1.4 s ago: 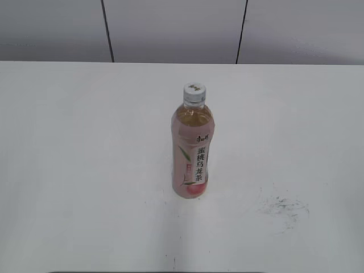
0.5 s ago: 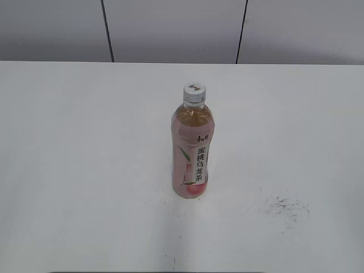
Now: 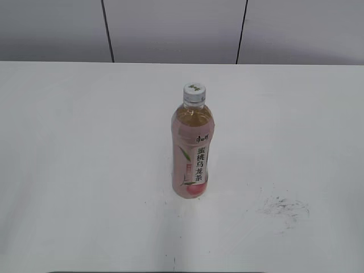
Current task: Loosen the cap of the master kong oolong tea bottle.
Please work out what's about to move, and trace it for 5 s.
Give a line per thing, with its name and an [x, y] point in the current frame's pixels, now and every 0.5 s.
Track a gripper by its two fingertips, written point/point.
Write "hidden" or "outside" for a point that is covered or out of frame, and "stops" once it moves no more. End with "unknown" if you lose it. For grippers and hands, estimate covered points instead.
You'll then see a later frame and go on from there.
pink oolong tea bottle: [192, 146] [192, 146] [192, 146] [192, 146] [192, 146] [192, 146] [188, 142] [168, 140] [153, 143] [152, 144] [151, 145]
white bottle cap: [195, 92] [195, 92] [195, 92] [195, 92] [195, 92] [195, 92] [191, 87] [170, 85] [154, 87] [152, 88] [151, 89]
robot's left gripper: outside outside [36, 66]/[63, 75] [102, 115]/[122, 131] [146, 160]/[166, 186] [178, 136]/[198, 159] [193, 131]/[207, 145] [173, 98]/[187, 112] [155, 132]/[168, 146] stops
robot's right gripper: outside outside outside outside outside outside outside outside outside outside [215, 77]/[247, 69]

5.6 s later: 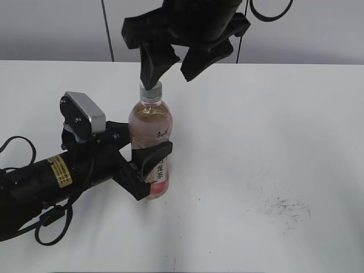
white bottle cap: [151, 89] [151, 89] [151, 89] [150, 92] [147, 91] [147, 90] [147, 91] [147, 91] [147, 93] [145, 93] [143, 90]
robot's right gripper: [150, 82]/[183, 75] [140, 87]/[172, 81] [143, 88]/[161, 84] [151, 98]/[155, 84] [138, 98]/[133, 66] [132, 77]/[160, 68] [136, 85]/[165, 81] [136, 98]/[158, 95] [149, 107]/[150, 92] [127, 100]/[122, 69] [120, 75]/[156, 65]

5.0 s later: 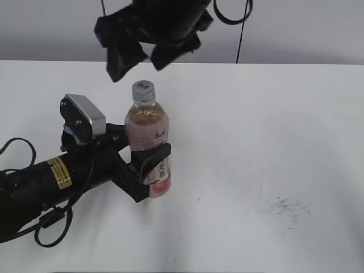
robot's right gripper: [120, 75]/[156, 65] [128, 83]/[167, 79] [126, 91]/[160, 88] [140, 95]/[153, 86] [147, 99]/[142, 83] [136, 94]/[138, 61] [126, 50]/[167, 47] [130, 83]/[168, 79] [138, 91]/[155, 88] [147, 97]/[146, 83] [139, 105]/[138, 75]

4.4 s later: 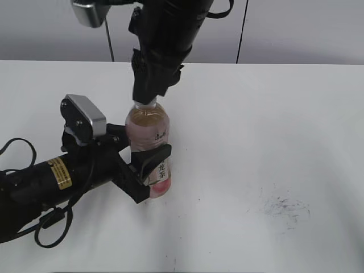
white bottle cap: [144, 90] [144, 90] [144, 90] [143, 89] [143, 89] [143, 89] [144, 89] [142, 76] [171, 42] [229, 134] [262, 187]
robot's left gripper: [153, 134]/[167, 147] [153, 134]/[167, 147] [153, 134]/[167, 147] [153, 134]/[167, 147] [153, 134]/[167, 147] [153, 134]/[167, 147] [153, 134]/[167, 147] [153, 134]/[167, 147] [153, 134]/[167, 147] [153, 134]/[167, 148] [151, 141]/[166, 156]
robot's right gripper: [146, 97]/[148, 83] [146, 105]/[143, 79] [99, 28]/[125, 7] [117, 42]/[158, 41] [125, 78]/[159, 75] [127, 90]/[152, 87] [137, 92]/[150, 83] [135, 80]/[145, 69] [162, 42]/[176, 32] [267, 175]/[279, 168] [254, 188]/[267, 182]

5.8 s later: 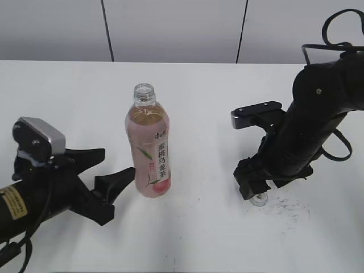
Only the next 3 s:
robot's left gripper: [111, 155]/[131, 169] [63, 100]/[88, 103] outside/[27, 68] outside outside stops
robot's right gripper: [247, 195]/[274, 184] [249, 199]/[276, 188] [258, 196]/[288, 187] [338, 219]/outside outside outside outside

